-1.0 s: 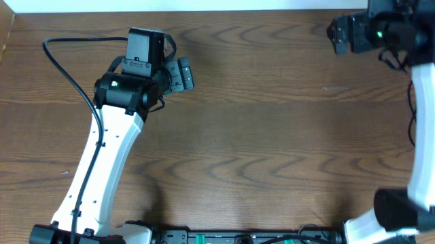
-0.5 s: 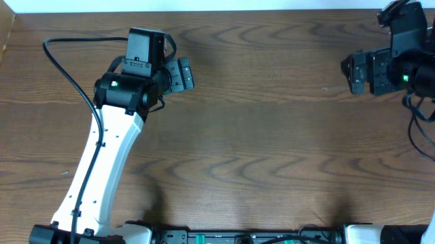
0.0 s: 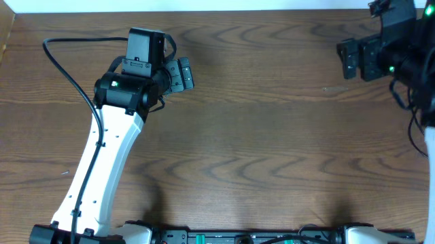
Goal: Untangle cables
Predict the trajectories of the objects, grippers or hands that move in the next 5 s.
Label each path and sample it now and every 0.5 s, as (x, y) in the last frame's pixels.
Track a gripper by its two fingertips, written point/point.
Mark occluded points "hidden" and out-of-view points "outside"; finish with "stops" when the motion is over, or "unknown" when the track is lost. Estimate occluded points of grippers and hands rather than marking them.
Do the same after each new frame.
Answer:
robot's left gripper: (153, 78)/(186, 71) (153, 79)/(187, 71) (153, 79)/(187, 71) (153, 79)/(187, 71) (153, 79)/(187, 71) (148, 83)/(182, 76) (126, 79)/(160, 69) (110, 128)/(141, 118) (116, 143)/(145, 134) stops
robot's right gripper: (336, 47)/(383, 32) (327, 92)/(373, 76) (323, 133)/(365, 123) (315, 141)/(353, 131) stops

